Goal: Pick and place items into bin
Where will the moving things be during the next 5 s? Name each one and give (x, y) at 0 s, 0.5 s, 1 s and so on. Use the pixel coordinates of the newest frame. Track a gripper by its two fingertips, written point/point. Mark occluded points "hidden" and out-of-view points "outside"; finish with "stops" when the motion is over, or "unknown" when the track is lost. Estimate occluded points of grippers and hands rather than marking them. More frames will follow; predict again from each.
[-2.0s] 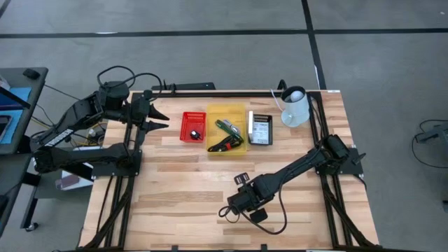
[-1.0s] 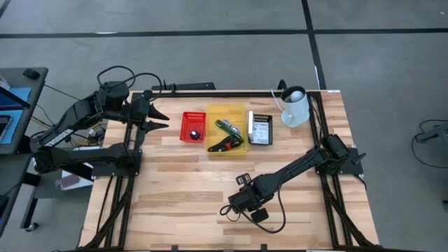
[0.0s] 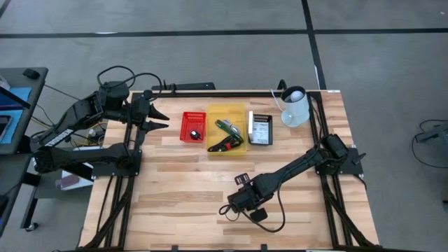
small pink plastic piece: hidden hidden hidden hidden hidden hidden (201, 144) (202, 148) (204, 154) (201, 154) (199, 153)
robot's left gripper: (169, 119)/(169, 125) (169, 119)/(169, 125) (169, 119)/(169, 125) (174, 117)/(173, 122) (176, 120)/(175, 128) (185, 139)/(181, 149) (190, 141)/(184, 153) (198, 144)/(194, 155) (204, 147)/(198, 157) stops
robot's right gripper: (246, 203)/(244, 199) (245, 201)/(245, 201) (244, 198)/(244, 198) (231, 189)/(231, 189) (227, 178)/(227, 178) (215, 161)/(215, 161) (206, 145)/(206, 145) (207, 155)/(207, 155) (210, 156)/(210, 156) (206, 156)/(206, 156) (203, 154)/(203, 154)

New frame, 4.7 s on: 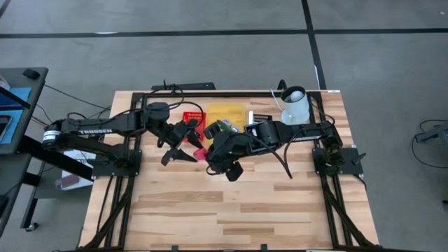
small pink plastic piece: (200, 154) (199, 153) (198, 152) (198, 151) (199, 150) (196, 136) (192, 122) (190, 112) (193, 118) (195, 124) (196, 125)
robot's left gripper: (205, 150)/(198, 161) (205, 149)/(198, 160) (204, 151)/(200, 157) (204, 150)/(200, 157) (205, 149)/(201, 156) (203, 138)/(201, 145) (192, 114)/(193, 121) (192, 110)/(194, 116) (195, 116)/(197, 122) (195, 116)/(197, 122) (194, 120)/(196, 126)
robot's right gripper: (206, 155)/(206, 155) (203, 154)/(203, 154) (204, 154)/(204, 154) (203, 155)/(203, 154) (204, 155)/(203, 153) (205, 149)/(204, 147) (220, 133)/(220, 132) (235, 127)/(235, 126) (237, 132)/(237, 131) (237, 132)/(237, 131) (230, 138)/(231, 137)

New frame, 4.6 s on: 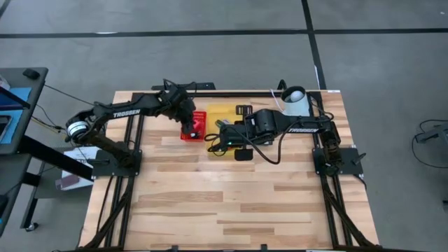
robot's left gripper: (194, 117)/(196, 122) (199, 118)/(200, 124) (187, 118)/(189, 125) (175, 124)/(176, 131) (173, 128)/(174, 135) (174, 129)/(174, 136) (177, 134)/(177, 141) (178, 137)/(179, 144) stops
robot's right gripper: (236, 132)/(236, 131) (224, 148)/(224, 146) (246, 138)/(244, 137) (267, 108)/(267, 106) (276, 115)/(276, 114) (274, 125)/(274, 124) (271, 135)/(272, 134) stops

